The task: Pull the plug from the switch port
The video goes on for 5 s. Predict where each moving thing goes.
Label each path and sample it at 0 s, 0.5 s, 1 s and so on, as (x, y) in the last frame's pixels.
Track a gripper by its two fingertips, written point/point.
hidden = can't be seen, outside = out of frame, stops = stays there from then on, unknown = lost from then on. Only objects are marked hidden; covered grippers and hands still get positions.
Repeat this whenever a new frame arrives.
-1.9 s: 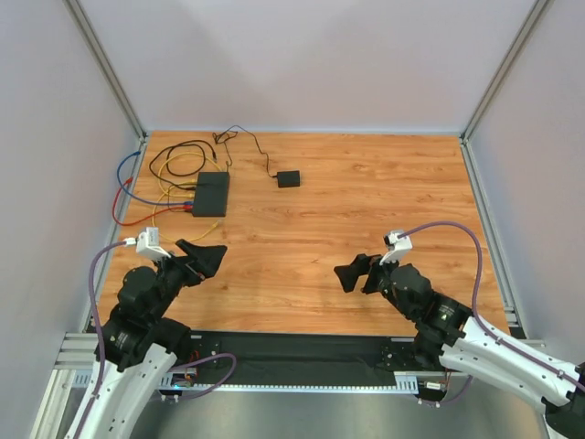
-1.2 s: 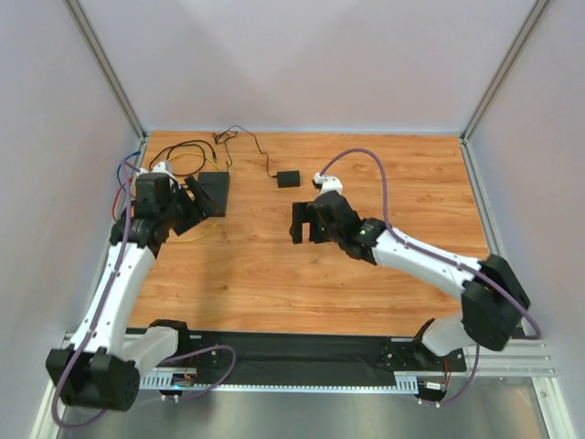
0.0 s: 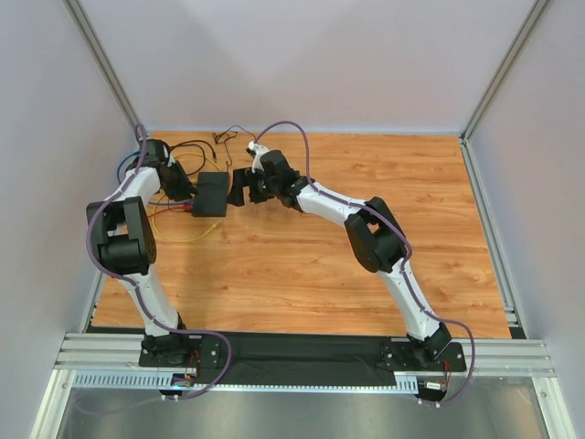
black network switch: (211, 194) (211, 194) (211, 194) (221, 198) stops
red ethernet cable: (137, 210) (137, 210) (138, 212) (145, 217) (150, 220) stops
robot's left gripper: (193, 196)/(197, 193) (192, 200)/(198, 195) (193, 203)/(199, 199) (203, 204)/(208, 200) (210, 215)/(217, 209) (207, 219)/(213, 212) (207, 222)/(210, 215) (207, 224)/(209, 218) (205, 227)/(207, 221) stops

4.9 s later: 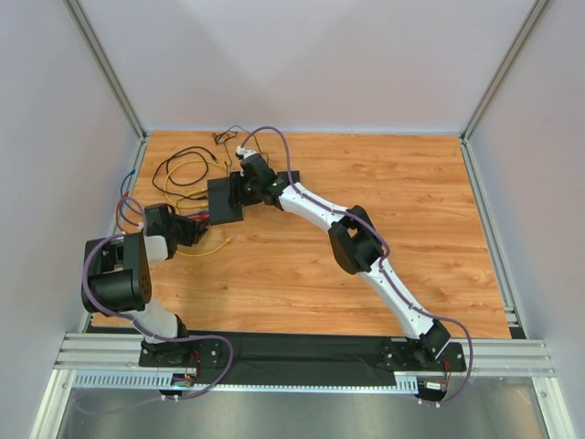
black network switch: (225, 200) (225, 200) (225, 200) (228, 200) (240, 203) (247, 206) stops
red ethernet cable: (149, 220) (149, 220) (150, 220) (151, 219) (159, 219) (166, 221) stops
robot's left gripper: (206, 228)/(207, 224) (200, 214)/(202, 210) (207, 208)/(210, 202) (210, 206)/(212, 202) (226, 207)/(228, 203) (227, 202)/(232, 196) (224, 221)/(228, 216) (229, 234)/(230, 230) (225, 234)/(226, 227) (227, 228)/(227, 224) (227, 228)/(227, 225)
robot's right gripper: (231, 202)/(241, 200) (235, 209)/(244, 208) (238, 210)/(250, 208) (235, 207)/(243, 206) (251, 211)/(257, 211) (257, 208)/(269, 205) (248, 201)/(251, 200) (247, 211)/(247, 211) stops

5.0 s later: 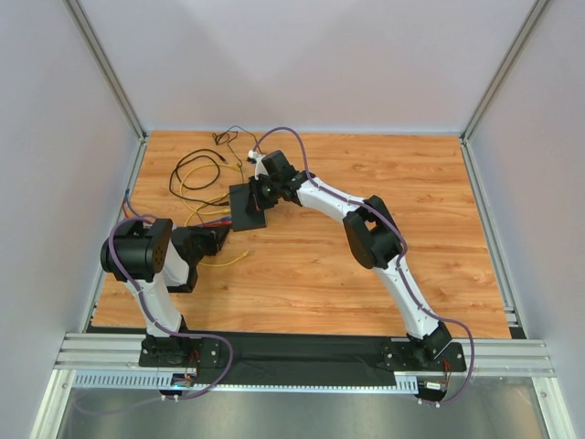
robot's left gripper: (227, 228)/(227, 225) (227, 225)/(227, 225) (223, 226)/(223, 226) (223, 226)/(223, 226) (223, 226)/(223, 226) (220, 228)/(220, 228) (218, 227)/(218, 227) (216, 229)/(216, 229) (204, 228)/(204, 228) (204, 177)/(204, 177) (279, 160)/(279, 160)
robot's right gripper: (247, 211)/(247, 211) (249, 210)/(249, 210) (248, 210)/(248, 210) (246, 211)/(246, 210) (248, 210)/(248, 210) (247, 211)/(247, 211) (245, 212)/(245, 212) (244, 213)/(244, 213) (250, 208)/(250, 208) (252, 211)/(256, 210) (315, 179)/(338, 177)

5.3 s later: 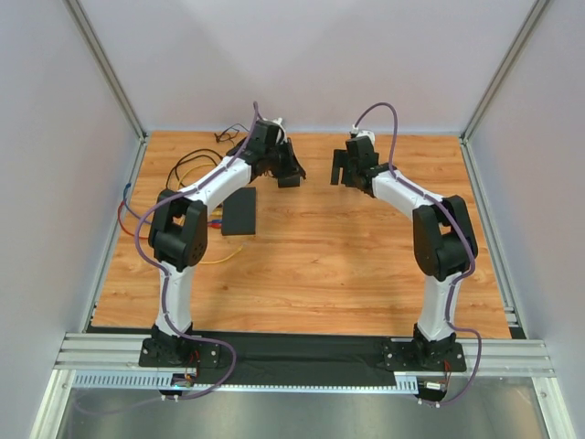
thin black power cord: (252, 151) (257, 159) stops
robot's left gripper: (304, 173)/(304, 173) (287, 186)/(305, 182) (236, 199)/(242, 195) (210, 227)/(217, 218) (211, 236)/(215, 225) (213, 233)/(215, 224) (216, 229)/(217, 221) stops
robot's right gripper: (335, 178)/(359, 180) (330, 179)/(353, 182) (293, 187)/(315, 184) (247, 203)/(265, 193) (239, 216)/(253, 208) (240, 216)/(242, 215) (240, 216)/(241, 216) (240, 216)/(241, 216) (240, 216)/(241, 216) (241, 216)/(242, 215) (244, 213)/(244, 213)

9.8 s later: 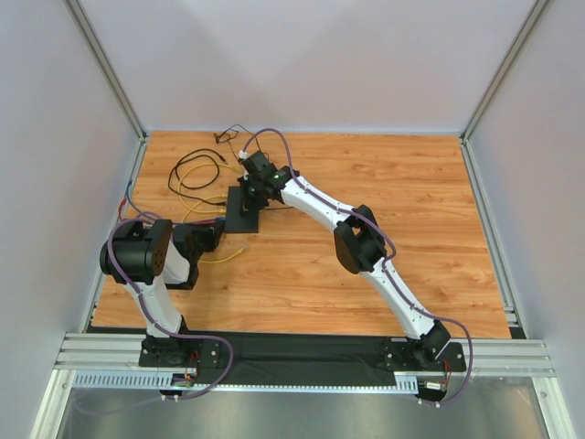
red ethernet cable: (162, 222) (162, 222) (155, 222) (152, 197) (148, 173) (220, 164) (304, 183) (323, 207) (325, 213) stops
robot's left gripper: (223, 223)/(223, 222) (222, 224)/(222, 222) (212, 224)/(212, 223) (204, 198)/(205, 198) (202, 181)/(202, 181) (265, 195)/(266, 195) (344, 226)/(344, 226) (350, 235)/(360, 237) (275, 203)/(287, 202) (225, 210)/(232, 203) (222, 220)/(229, 212)
robot's right gripper: (244, 212)/(244, 212) (245, 212)/(245, 212) (246, 212)/(246, 212) (245, 213)/(245, 213) (245, 212)/(246, 212) (297, 195)/(299, 195) (349, 180)/(355, 182) (380, 181)/(388, 185) (331, 175)/(341, 176) (252, 195)/(260, 193) (254, 204)/(262, 201)

